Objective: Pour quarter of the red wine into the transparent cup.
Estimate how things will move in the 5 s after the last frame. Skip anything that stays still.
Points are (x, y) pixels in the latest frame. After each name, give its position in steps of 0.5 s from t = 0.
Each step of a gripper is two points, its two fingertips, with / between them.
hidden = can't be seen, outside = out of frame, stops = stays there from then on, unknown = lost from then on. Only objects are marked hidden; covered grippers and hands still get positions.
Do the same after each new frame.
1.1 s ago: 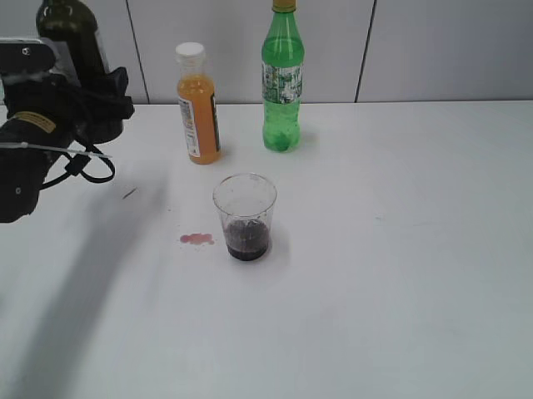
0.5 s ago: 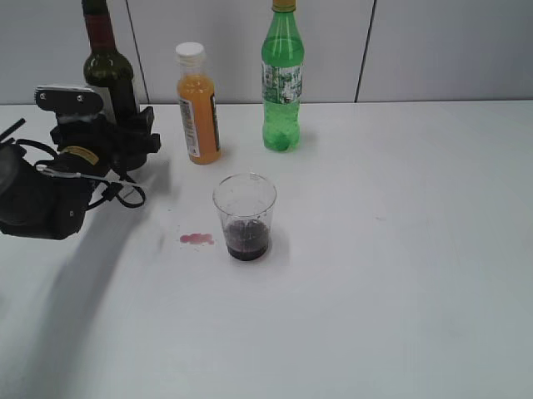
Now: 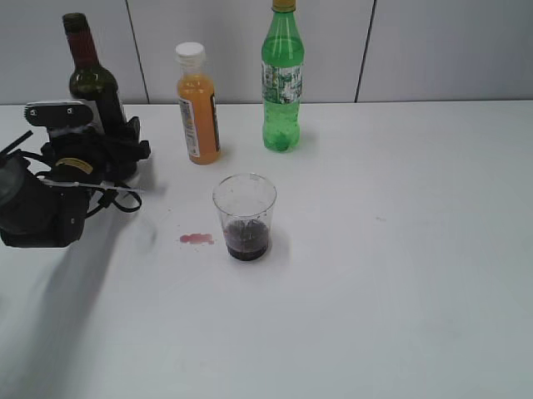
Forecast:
dark red wine bottle: (102, 106) (98, 112) (95, 115) stops
robot's left gripper: (95, 123)/(132, 123) (93, 124)/(130, 124) (84, 129)/(125, 129) (81, 134)/(123, 135) (50, 141)/(97, 143) (14, 109)/(66, 110) outside outside outside stops

